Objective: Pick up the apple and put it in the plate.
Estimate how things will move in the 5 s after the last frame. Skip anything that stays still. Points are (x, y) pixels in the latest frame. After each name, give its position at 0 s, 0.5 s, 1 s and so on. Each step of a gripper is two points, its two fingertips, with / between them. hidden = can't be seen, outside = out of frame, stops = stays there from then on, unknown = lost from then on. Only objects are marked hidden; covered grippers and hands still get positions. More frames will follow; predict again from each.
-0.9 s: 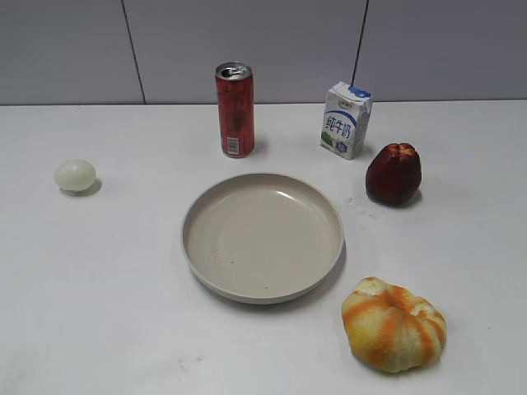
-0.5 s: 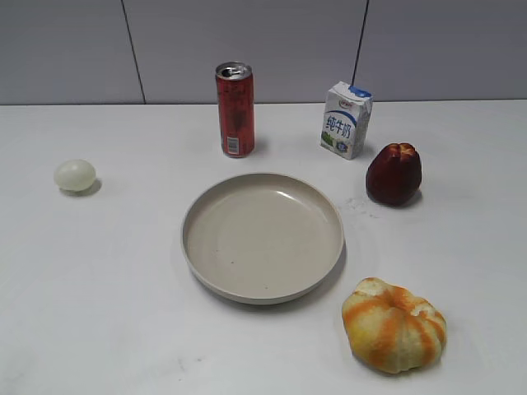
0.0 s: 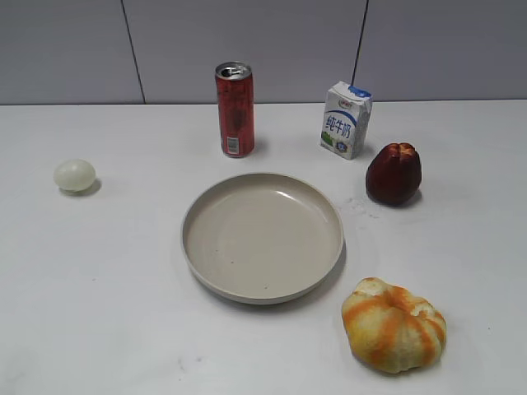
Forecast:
dark red apple: (394, 174) (394, 174) (394, 174) (395, 171) (396, 167) (390, 157) (283, 171) (250, 210) (253, 223) stops
robot's right gripper: outside (502, 114)/outside (404, 104)/(449, 107) (377, 140)/(417, 141) (375, 166)/(412, 167) (377, 144)/(415, 144) (253, 170)/(292, 159) (234, 224)/(273, 210) (237, 199)/(284, 185) (360, 91)/(407, 89) (431, 104)/(483, 101)

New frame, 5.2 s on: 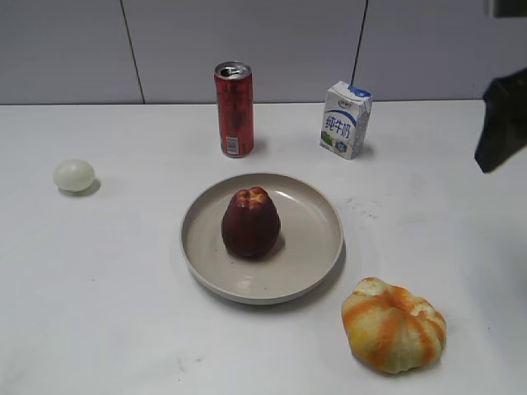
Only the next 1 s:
robot's right gripper: (475, 147)/outside outside outside

